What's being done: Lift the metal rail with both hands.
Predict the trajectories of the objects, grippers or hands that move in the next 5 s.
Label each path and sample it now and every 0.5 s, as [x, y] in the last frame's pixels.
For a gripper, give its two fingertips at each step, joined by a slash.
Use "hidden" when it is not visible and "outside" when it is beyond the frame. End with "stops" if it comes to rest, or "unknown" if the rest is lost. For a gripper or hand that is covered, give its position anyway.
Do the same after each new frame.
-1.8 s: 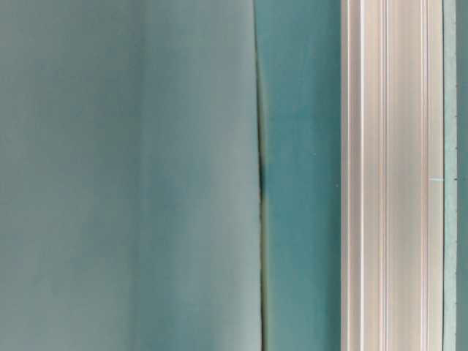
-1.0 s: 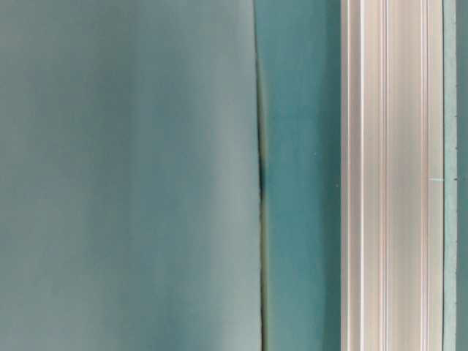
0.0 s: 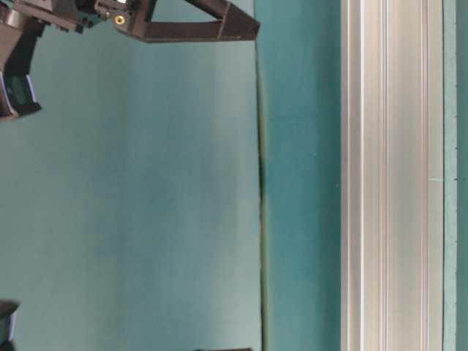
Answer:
silver metal rail: [392, 177] [392, 177] [392, 177] [392, 177] [392, 177] [392, 177] [392, 177] [392, 177] [392, 177] [317, 177] [233, 177]
left gripper: [251, 350]/[252, 350] [266, 337]/[270, 344] [286, 336]/[311, 350] [322, 340]/[356, 350] [359, 344]/[401, 350] [385, 337]/[438, 350] [396, 339]/[441, 350] [400, 340]/[441, 350] [401, 341]/[441, 350] [323, 343]/[355, 350] [238, 347]/[261, 350]
right gripper: [257, 32]/[259, 30] [274, 34]/[276, 31] [299, 25]/[331, 0] [331, 26]/[366, 0] [363, 26]/[401, 0] [386, 38]/[438, 8] [394, 36]/[437, 11] [397, 34]/[436, 12] [399, 32]/[435, 12] [325, 29]/[354, 8] [248, 26]/[270, 7]

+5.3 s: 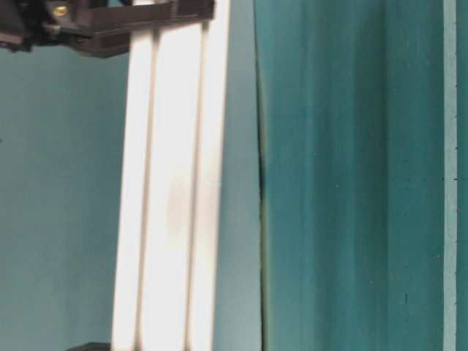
silver metal rail: [170, 178] [75, 181] [17, 152] hidden hidden hidden hidden hidden [176, 182] [239, 181] [302, 180]
left gripper: [175, 350]/[192, 350] outside outside outside outside outside outside outside [189, 348]/[207, 350] [253, 343]/[276, 348] [316, 338]/[345, 345]
right gripper: [197, 26]/[214, 9] [110, 28]/[121, 10] outside outside outside outside outside outside [196, 48]/[210, 36] [252, 45]/[272, 32] [308, 42]/[333, 28]

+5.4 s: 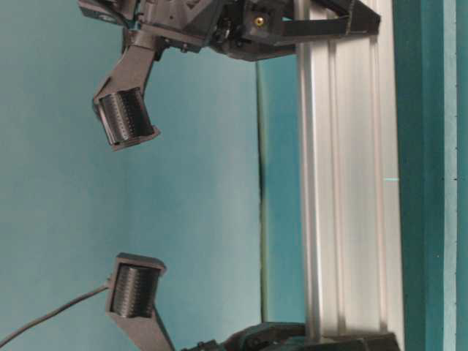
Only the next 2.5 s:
silver metal rail: [350, 178] [369, 181] [383, 180] [388, 178] stops
left gripper: [366, 335]/[398, 344] [379, 337]/[412, 347] [391, 336]/[425, 346] [396, 334]/[431, 344] [398, 334]/[433, 343] [394, 336]/[439, 347]
right gripper: [351, 40]/[380, 25] [374, 40]/[405, 25] [389, 38]/[422, 22] [394, 37]/[427, 20] [395, 36]/[428, 19] [393, 27]/[438, 7]

